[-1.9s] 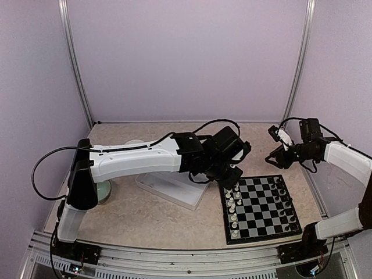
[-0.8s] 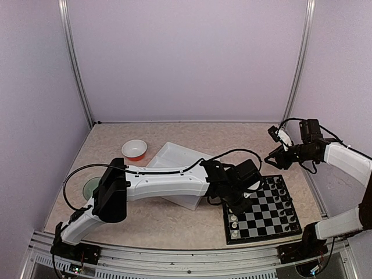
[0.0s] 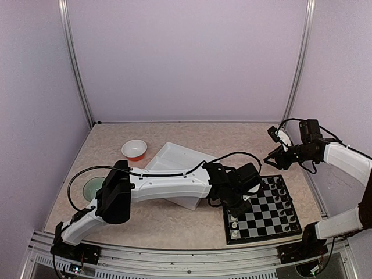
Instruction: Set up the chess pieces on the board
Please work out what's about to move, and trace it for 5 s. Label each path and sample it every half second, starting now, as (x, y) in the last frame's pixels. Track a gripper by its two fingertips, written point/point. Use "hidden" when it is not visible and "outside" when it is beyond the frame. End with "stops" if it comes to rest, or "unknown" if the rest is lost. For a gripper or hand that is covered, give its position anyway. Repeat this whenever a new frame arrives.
robot's left gripper: (240, 207)/(242, 209) (240, 206)/(242, 210) (238, 176)/(244, 183) (146, 169)/(154, 171) (147, 177)/(154, 179) (147, 182)/(154, 184) (150, 184)/(153, 185) (158, 174)/(160, 174) (172, 161)/(174, 161) (180, 157)/(182, 155) (183, 158)/(184, 156)
robot's right gripper: (265, 160)/(270, 156) (265, 161)/(270, 156) (264, 157)/(268, 152) (256, 158)/(258, 152) (252, 161)/(255, 156) (251, 163)/(254, 158) (250, 162)/(252, 157) (234, 165)/(236, 159) (194, 159)/(194, 151) (183, 166)/(183, 158) (182, 159)/(182, 154)

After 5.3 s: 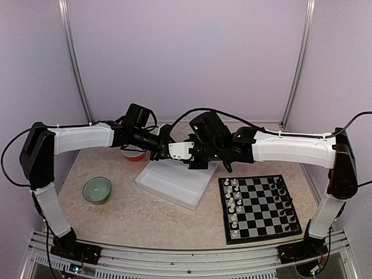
robot's left gripper: (183, 155)/(184, 153) (183, 153)/(184, 151) (184, 152)/(185, 150) (184, 153)/(185, 150) (184, 151)/(185, 149) (183, 148)/(184, 146) (174, 140)/(178, 134) (154, 133)/(166, 138) (129, 124)/(150, 126) stops
robot's right gripper: (182, 157)/(182, 150) (186, 158)/(186, 149) (186, 154)/(186, 147) (185, 155)/(186, 148) (182, 155)/(182, 148) (182, 149)/(182, 148) (187, 147)/(188, 146) (240, 182)/(240, 181) (249, 208)/(249, 207) (243, 214)/(243, 213) (242, 218)/(241, 214)

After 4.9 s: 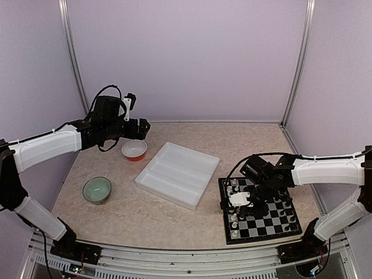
robot's left gripper: (128, 123)/(149, 126) (126, 118)/(147, 122) (149, 105)/(163, 107) (151, 154)/(163, 158) (144, 176)/(158, 180) (144, 188)/(157, 192) (142, 187)/(156, 191) (138, 187)/(152, 192) (141, 191)/(151, 194) (137, 193)/(144, 195) (137, 193)/(139, 194)
robot's right gripper: (242, 217)/(241, 214) (242, 202)/(241, 193) (226, 161)/(229, 151) (223, 159)/(225, 149) (222, 160)/(225, 151) (220, 159)/(223, 151) (220, 159)/(223, 151) (219, 158)/(222, 150) (219, 158)/(221, 150) (217, 159)/(220, 150) (216, 160)/(218, 151)

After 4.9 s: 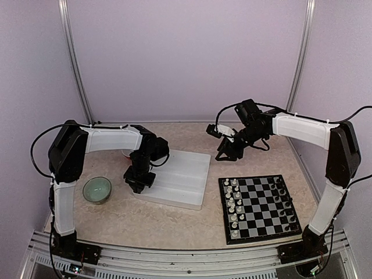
white pawn: hidden hidden (147, 182) (165, 168) hidden hidden hidden hidden (244, 224) stops
robot's left gripper: (137, 193)/(139, 194) (137, 194)/(138, 194) (145, 180)/(146, 180) (163, 167)/(164, 167) (217, 189)/(218, 189) (246, 214)/(247, 214) (245, 222)/(248, 225) (247, 218)/(252, 224) (174, 146)/(184, 149) (154, 177)/(163, 181) (159, 179)/(171, 181)
robot's right gripper: (216, 159)/(219, 151) (216, 160)/(218, 151) (219, 161)/(221, 152) (225, 149)/(226, 140) (258, 140)/(262, 132) (270, 154)/(277, 147) (272, 155)/(279, 148) (273, 160)/(279, 152) (270, 175)/(274, 165) (247, 170)/(248, 162) (238, 164)/(239, 158)

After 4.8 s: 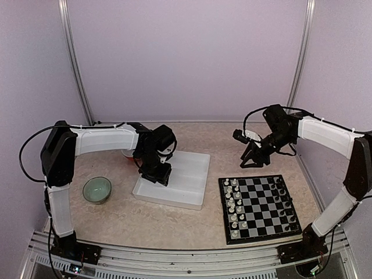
white pawn: hidden hidden (142, 197) (142, 197) hidden hidden hidden hidden (166, 180) (173, 170) (180, 168)
robot's left gripper: (156, 182)/(167, 185) (155, 190)/(167, 194) (158, 198)/(169, 202) (140, 188)/(153, 191) (139, 197)/(148, 199) (141, 199)/(143, 199) (147, 191)/(147, 191) (156, 178)/(156, 178) (163, 182)/(163, 182) (172, 166)/(172, 166) (180, 168)/(181, 167)
robot's right gripper: (241, 167)/(242, 159) (236, 165)/(237, 159) (236, 165)/(237, 160) (236, 167)/(237, 161) (235, 167)/(237, 161) (235, 167)/(236, 162) (231, 162)/(233, 156) (217, 159)/(217, 153) (205, 183)/(205, 176) (189, 177)/(190, 169) (181, 170)/(183, 164)

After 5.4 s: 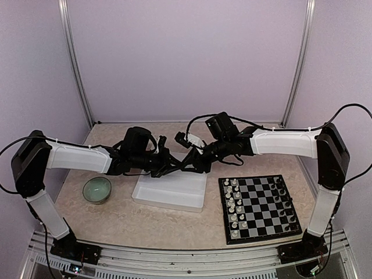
white pawn: (181, 169) (181, 169) (181, 169) (180, 169) (180, 170) (181, 171) (217, 181) (245, 206) (249, 225) (245, 230) (245, 233)
robot's left gripper: (182, 166)/(182, 166) (182, 165)/(182, 165) (181, 166)/(181, 165) (179, 167)/(180, 167) (179, 166)/(180, 166) (179, 167)/(180, 165) (167, 148)/(176, 145) (154, 149)/(163, 148) (148, 149)/(158, 148) stops
robot's right gripper: (181, 170)/(183, 164) (181, 168)/(183, 164) (182, 168)/(184, 163) (181, 169)/(183, 165) (181, 172)/(182, 169) (182, 170)/(182, 170) (213, 168)/(213, 167) (254, 212)/(253, 211) (255, 227)/(254, 226) (248, 229)/(247, 228) (247, 232)/(245, 230)

